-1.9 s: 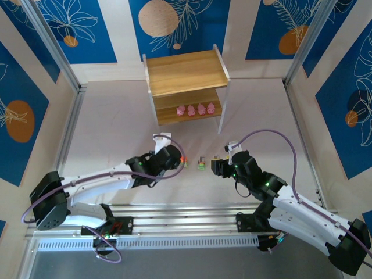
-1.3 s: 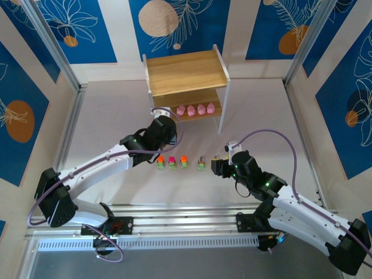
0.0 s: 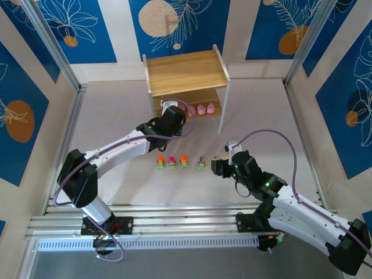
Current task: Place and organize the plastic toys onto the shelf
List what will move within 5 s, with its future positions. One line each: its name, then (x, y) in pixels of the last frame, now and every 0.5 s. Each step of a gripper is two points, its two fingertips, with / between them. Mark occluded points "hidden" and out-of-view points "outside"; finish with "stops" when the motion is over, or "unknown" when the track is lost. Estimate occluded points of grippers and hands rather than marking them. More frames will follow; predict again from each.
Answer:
robot's left gripper: (169, 120)/(174, 120) (170, 117)/(175, 117) (169, 116)/(174, 117) (168, 116)/(175, 117) (167, 116)/(176, 117) (166, 117)/(177, 117) (163, 132)/(175, 135) (157, 142)/(169, 147) (155, 144)/(167, 149) (153, 142)/(164, 145) (153, 143)/(164, 145)

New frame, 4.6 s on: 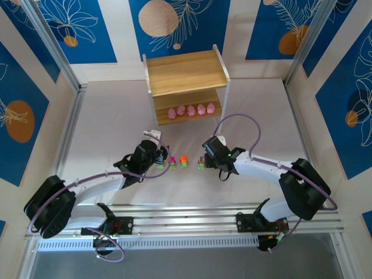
robot's right gripper: (210, 159)/(222, 158) (212, 159)/(220, 158) (213, 158)/(220, 158) (214, 158)/(219, 158) (215, 157)/(220, 157) (214, 153)/(218, 152) (211, 140)/(216, 139) (211, 119)/(216, 118) (206, 92)/(211, 91) (209, 73)/(214, 72) (214, 71)/(221, 70)

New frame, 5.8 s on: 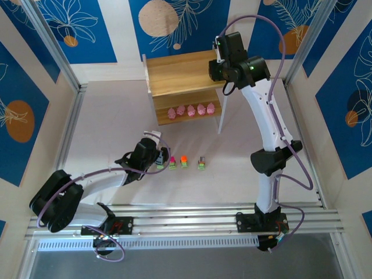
robot's left gripper: (155, 145)/(166, 148) (155, 145)/(166, 148) (156, 146)/(167, 148) (161, 148)/(172, 152) (162, 148)/(173, 152) stops
robot's right gripper: (214, 69)/(221, 69) (211, 70)/(221, 69) (215, 68)/(227, 67) (208, 97)/(219, 94) (203, 137)/(214, 134) (200, 147)/(214, 144) (196, 153)/(211, 150) (194, 157)/(209, 154) (193, 159)/(208, 156) stops

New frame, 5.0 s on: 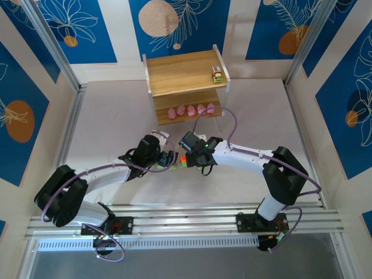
robot's left gripper: (160, 146)/(175, 152) (160, 146)/(175, 152) (160, 146)/(175, 152) (160, 146)/(175, 152) (160, 146)/(175, 152) (160, 146)/(175, 152) (160, 146)/(175, 152) (160, 146)/(175, 152) (161, 146)/(176, 153) (169, 150)/(182, 159) (172, 149)/(185, 159)
robot's right gripper: (192, 160)/(206, 158) (196, 158)/(207, 157) (197, 160)/(205, 160) (197, 161)/(204, 160) (198, 161)/(203, 161) (198, 161)/(204, 160) (198, 162)/(205, 161) (200, 160)/(205, 159) (201, 147)/(206, 146) (202, 129)/(208, 128) (203, 105)/(209, 104)

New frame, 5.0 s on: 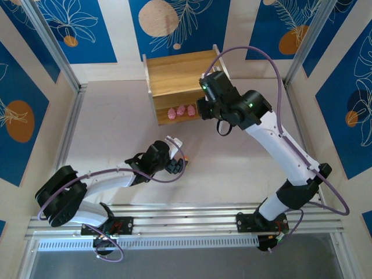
robot's left gripper: (172, 149)/(185, 159) (172, 149)/(185, 159) (171, 148)/(185, 159) (171, 148)/(185, 159) (171, 148)/(184, 159) (172, 147)/(185, 158) (168, 146)/(182, 156) (164, 145)/(178, 154) (157, 145)/(172, 152) (151, 144)/(167, 149) (149, 144)/(165, 148)
robot's right gripper: (203, 105)/(209, 104) (199, 80)/(205, 79) (204, 76)/(211, 74) (202, 76)/(209, 74) (200, 76)/(209, 74) (200, 75)/(209, 73) (202, 73)/(213, 71) (192, 101)/(202, 97) (188, 126)/(198, 122) (186, 139)/(196, 136) (180, 148)/(194, 144)

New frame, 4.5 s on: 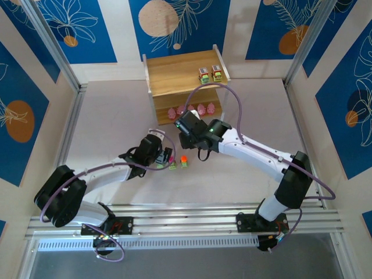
robot's left gripper: (152, 144)/(167, 149) (149, 144)/(165, 148) (146, 144)/(162, 147) stops
robot's right gripper: (186, 139)/(196, 136) (180, 148)/(194, 144) (181, 155)/(191, 153) (179, 158)/(188, 157) (180, 162)/(189, 161) (180, 165)/(189, 163) (181, 167)/(189, 165) (181, 166)/(189, 165) (181, 163)/(189, 162) (183, 162)/(187, 161) (185, 157)/(189, 156)

